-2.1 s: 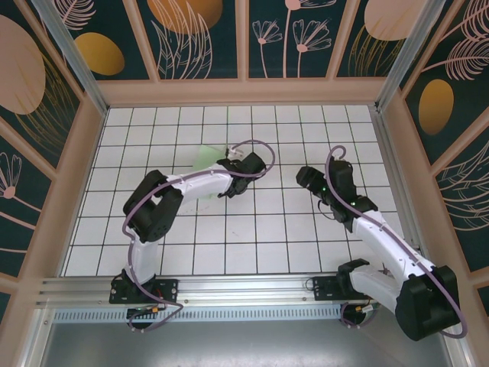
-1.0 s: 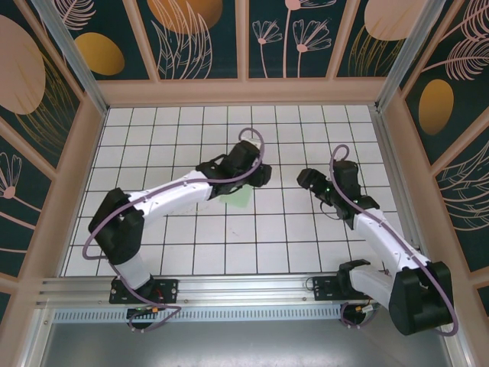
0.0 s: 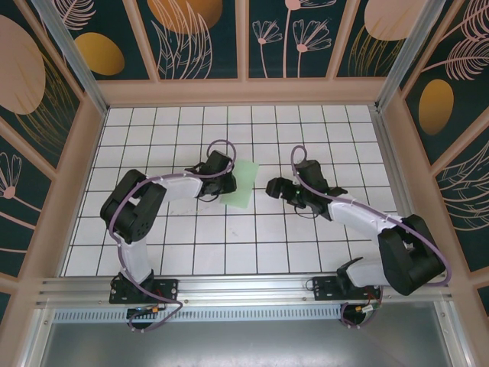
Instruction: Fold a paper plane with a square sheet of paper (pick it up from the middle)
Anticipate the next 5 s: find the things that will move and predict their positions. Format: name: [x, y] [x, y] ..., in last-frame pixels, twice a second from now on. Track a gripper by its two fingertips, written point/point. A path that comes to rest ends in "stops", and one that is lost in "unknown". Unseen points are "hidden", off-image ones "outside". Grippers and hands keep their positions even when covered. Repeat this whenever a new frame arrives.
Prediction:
light green paper sheet: [240, 183] [239, 188] [238, 192] [238, 193] [238, 193] [238, 194] [240, 195] [242, 200] stops
robot's left gripper: [228, 185]/[232, 184] [226, 194]/[230, 193] [226, 196]/[229, 195] [226, 196]/[229, 195] [226, 196]/[229, 195] [226, 197]/[229, 195] [232, 191]/[238, 188] [235, 192]/[239, 191] [236, 193]/[239, 192] [236, 193]/[239, 192] [233, 190]/[237, 189]
robot's right gripper: [269, 188]/[286, 195] [258, 197]/[273, 204] [250, 207]/[260, 214] [243, 206]/[252, 212] [239, 207]/[249, 213] [242, 209]/[246, 212] [250, 212]/[250, 212] [257, 219]/[258, 219] [257, 218]/[259, 219] [249, 212]/[249, 213] [244, 210]/[245, 210]

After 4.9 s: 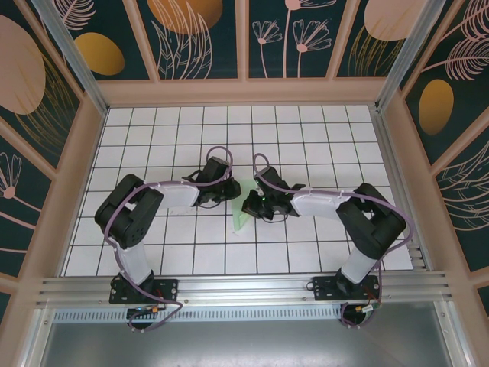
robot's left gripper: [235, 192]/[239, 191] [232, 189]/[235, 189] [232, 190]/[234, 189] [232, 190]/[234, 189] [232, 190]/[234, 189] [232, 190]/[234, 189] [232, 190]/[234, 189] [232, 190]/[234, 189] [226, 181]/[231, 180] [215, 186]/[220, 184] [218, 191]/[222, 189]
robot's right gripper: [245, 210]/[245, 210] [244, 207]/[244, 207] [241, 206]/[242, 206] [239, 205]/[240, 206] [239, 205]/[240, 206] [239, 207]/[240, 208] [239, 208]/[240, 208] [238, 207]/[240, 207] [236, 205]/[241, 207] [233, 204]/[240, 207] [238, 206]/[240, 207]

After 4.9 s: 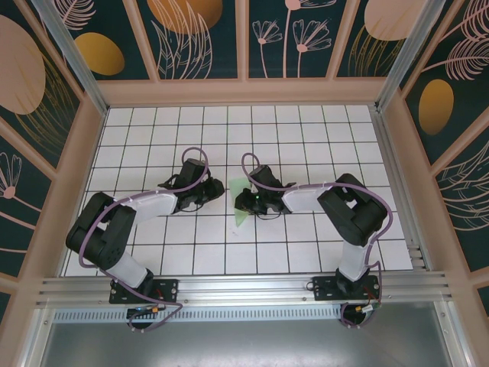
robot's left gripper: [217, 191]/[222, 189] [223, 192]/[224, 191] [234, 202]/[234, 202] stops
robot's right gripper: [237, 206]/[240, 207] [240, 206]/[240, 206] [240, 206]/[240, 206] [240, 206]/[240, 206] [240, 206]/[240, 206] [240, 206]/[240, 206] [236, 215]/[236, 215] [239, 222]/[239, 222] stops

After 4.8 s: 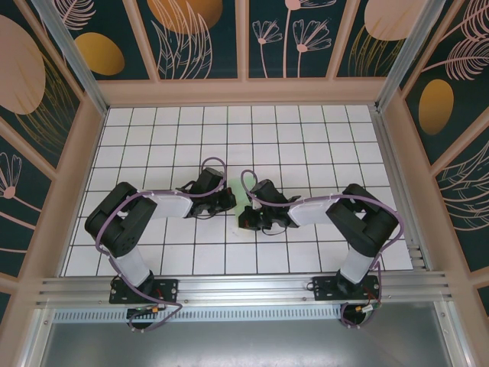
robot's left gripper: [233, 203]/[234, 202] [233, 203]/[234, 202] [233, 203]/[234, 202] [233, 203]/[234, 202] [233, 203]/[234, 202] [234, 202]/[234, 202] [233, 200]/[234, 199] [241, 212]/[242, 212] [242, 219]/[242, 219] stops
robot's right gripper: [240, 225]/[240, 225] [237, 220]/[237, 220] [237, 225]/[237, 225] [242, 212]/[242, 212] [245, 210]/[245, 210] [250, 206]/[250, 206] [250, 207]/[250, 207] [250, 207]/[250, 207] [250, 206]/[250, 206] [247, 210]/[247, 210] [248, 213]/[248, 213]

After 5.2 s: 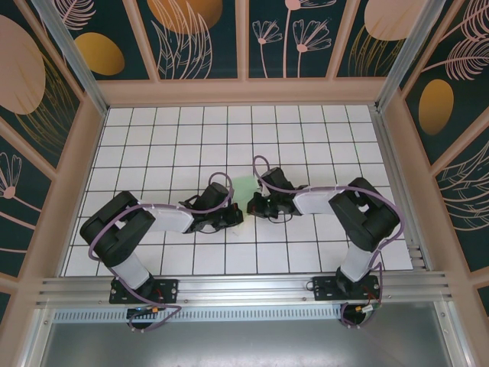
robot's left gripper: [241, 219]/[242, 219] [241, 219]/[242, 219] [241, 219]/[242, 219] [241, 219]/[241, 218] [240, 218]/[241, 218] [239, 218]/[239, 218] [237, 221]/[237, 221] [234, 224]/[235, 224] [229, 220]/[233, 220] [237, 204]/[240, 203] [233, 204]/[235, 204]
robot's right gripper: [249, 211]/[249, 211] [259, 199]/[259, 199] [253, 193]/[253, 193] [251, 202]/[251, 202] [261, 193]/[262, 193] [248, 198]/[249, 198] [248, 204]/[248, 204] [247, 204]/[248, 204] [248, 199]/[251, 201] [258, 187]/[269, 192] [254, 195]/[263, 199]

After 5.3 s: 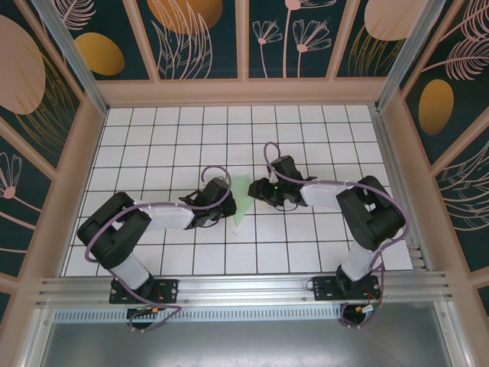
light green paper sheet: [241, 196] [241, 196] [241, 196] [242, 196] [242, 195] [255, 187] [260, 192] stops
robot's left gripper: [231, 206]/[233, 205] [229, 207]/[231, 207] [229, 207]/[231, 207] [229, 207]/[231, 207] [228, 207]/[232, 206] [221, 189]/[236, 187] [215, 193]/[236, 197] [229, 195]/[245, 203] [239, 195]/[251, 208] [247, 195]/[253, 203] [248, 201]/[249, 203]
robot's right gripper: [250, 193]/[259, 197] [247, 193]/[256, 197] [244, 195]/[251, 198] [243, 200]/[247, 201] [247, 198]/[247, 198] [259, 181]/[259, 181] [263, 194]/[263, 194] [262, 196]/[262, 196] [259, 197]/[259, 197] [257, 195]/[257, 195] [258, 183]/[267, 194]

